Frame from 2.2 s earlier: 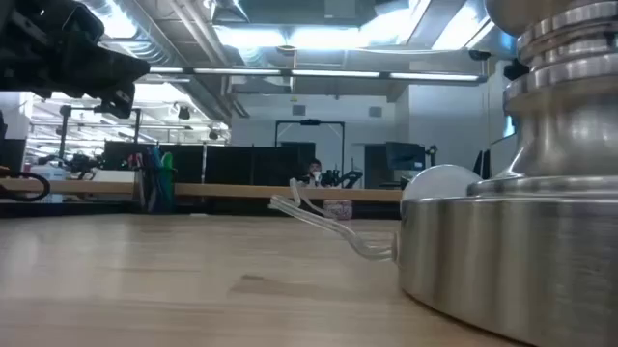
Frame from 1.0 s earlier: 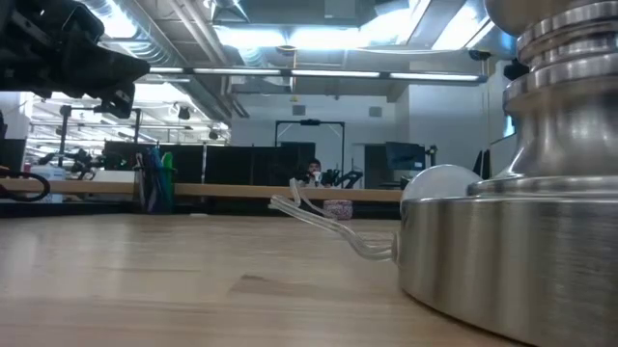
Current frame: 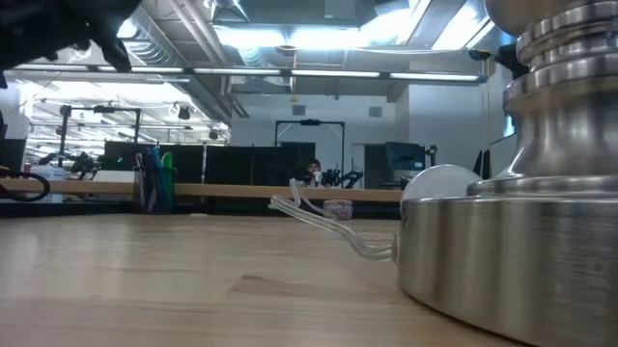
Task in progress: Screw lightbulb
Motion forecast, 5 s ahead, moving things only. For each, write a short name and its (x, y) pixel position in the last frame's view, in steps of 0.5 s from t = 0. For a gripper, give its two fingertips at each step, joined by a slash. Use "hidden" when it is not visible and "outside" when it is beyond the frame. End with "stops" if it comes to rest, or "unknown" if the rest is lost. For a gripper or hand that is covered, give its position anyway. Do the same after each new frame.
white light bulb: (449, 205) (449, 205) (449, 205) (449, 205) (440, 206) (402, 190) (400, 107) (401, 8) (424, 1) (427, 1) hidden
robot's left gripper: outside outside outside (263, 16)/outside (263, 22)/outside (263, 22)/outside outside outside outside outside outside
robot's right gripper: (497, 64)/(494, 69) (484, 45)/(481, 50) (461, 63)/(447, 73) (507, 168)/(459, 171) (468, 235)/(423, 224) (440, 249)/(421, 242) (427, 132)/(417, 129) (423, 42)/(418, 47) (429, 6)/(421, 19) outside/(423, 8) outside

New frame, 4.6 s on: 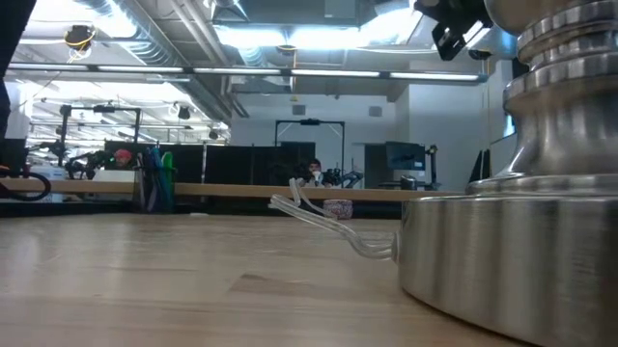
brushed metal table lamp: (546, 183) (546, 183) (546, 183) (546, 183) (546, 183) (546, 183) (546, 183) (546, 183) (499, 172) (360, 140) (330, 132)
robot's right gripper: outside/(421, 8) outside outside/(411, 0) outside/(408, 4) outside outside outside/(556, 120) outside/(506, 148) (483, 123)/(450, 133) (342, 156)/(338, 157) (322, 179)/(320, 179)

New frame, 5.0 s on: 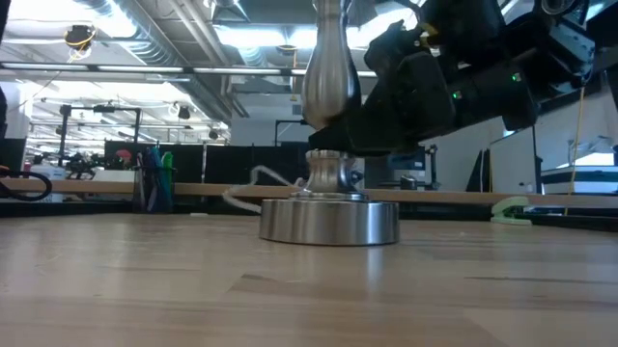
robot's right gripper: (322, 179)/(320, 179) (319, 183)/(319, 182) (318, 184)/(319, 185) (341, 159)/(337, 168) outside/(393, 35) outside outside outside outside outside outside

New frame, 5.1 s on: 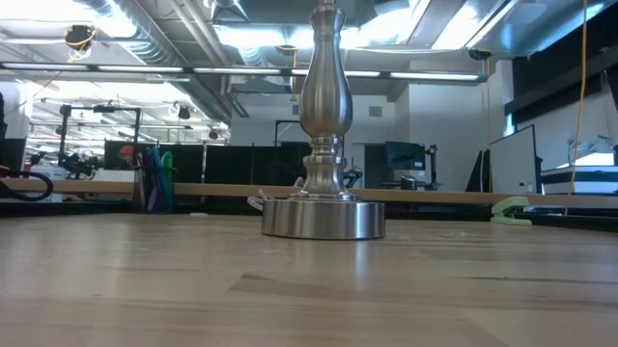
robot's right gripper: outside outside outside outside/(374, 7) outside/(373, 4) outside outside outside outside outside outside

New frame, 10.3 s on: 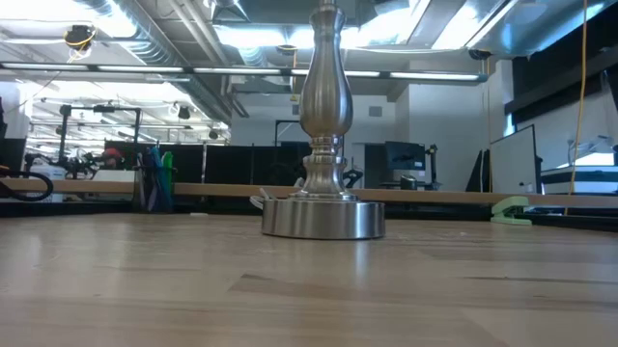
brushed metal table lamp: (324, 129) (324, 129) (324, 129) (324, 128) (324, 127) (323, 128) (323, 129) (323, 129) (322, 129) (322, 129) (341, 125)
robot's right gripper: outside outside outside outside outside outside outside (340, 52)/(345, 69) (319, 57)/(329, 74) (301, 67)/(309, 78) (329, 30)/(326, 43)

